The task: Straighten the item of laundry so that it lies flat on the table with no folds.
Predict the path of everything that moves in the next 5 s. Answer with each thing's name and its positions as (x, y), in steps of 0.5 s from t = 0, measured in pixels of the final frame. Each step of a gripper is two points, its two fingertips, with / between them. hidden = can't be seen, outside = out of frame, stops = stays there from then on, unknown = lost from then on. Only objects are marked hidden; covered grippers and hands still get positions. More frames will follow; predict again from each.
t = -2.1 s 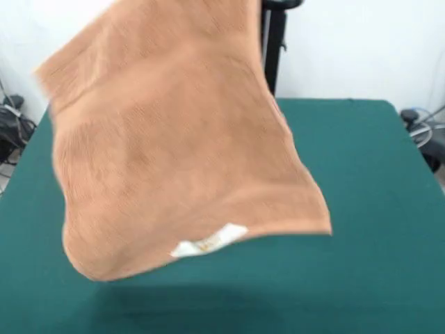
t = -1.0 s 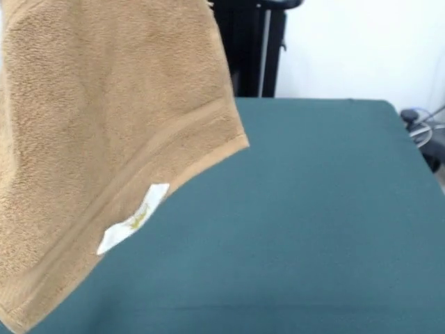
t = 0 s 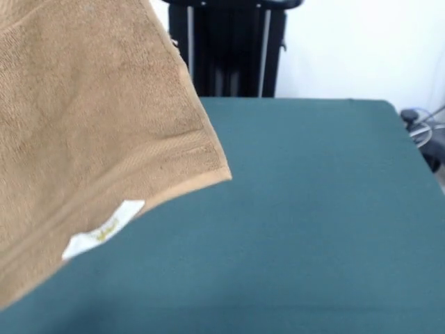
orange towel: (73, 94) (90, 97) (108, 107) (136, 104) (145, 116) (147, 113) (149, 138) (181, 149) (195, 151) (197, 150) (226, 147)

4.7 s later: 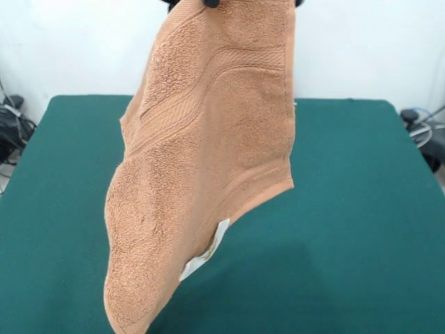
orange towel: (197, 149) (244, 146) (273, 147) (269, 161) (254, 186) (233, 205) (213, 198) (199, 189) (193, 190) (191, 199) (192, 206)
gripper: outside outside outside (304, 16)/(304, 16) (270, 66)/(270, 66) (222, 83)/(222, 83) (186, 65)/(186, 65) (168, 51)/(168, 51) (159, 51)/(159, 51) (151, 72)/(151, 72) (157, 84)/(157, 84)

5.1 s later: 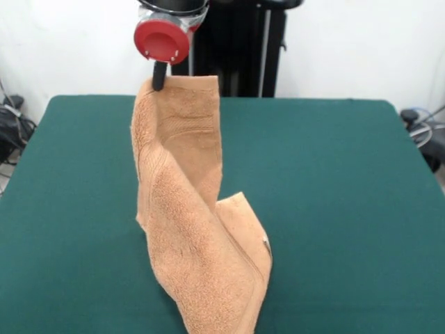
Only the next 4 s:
orange towel: (192, 207) (181, 203) (170, 195) (161, 188) (162, 187) (160, 191) (147, 193) (136, 188) (136, 170)
gripper: (155, 84)/(155, 84) (132, 83)/(132, 83) (114, 72)/(114, 72) (109, 63)/(109, 63) (118, 63)/(118, 63) (130, 72)/(130, 72) (110, 79)/(110, 79) (101, 80)/(101, 80) (115, 60)/(115, 60)

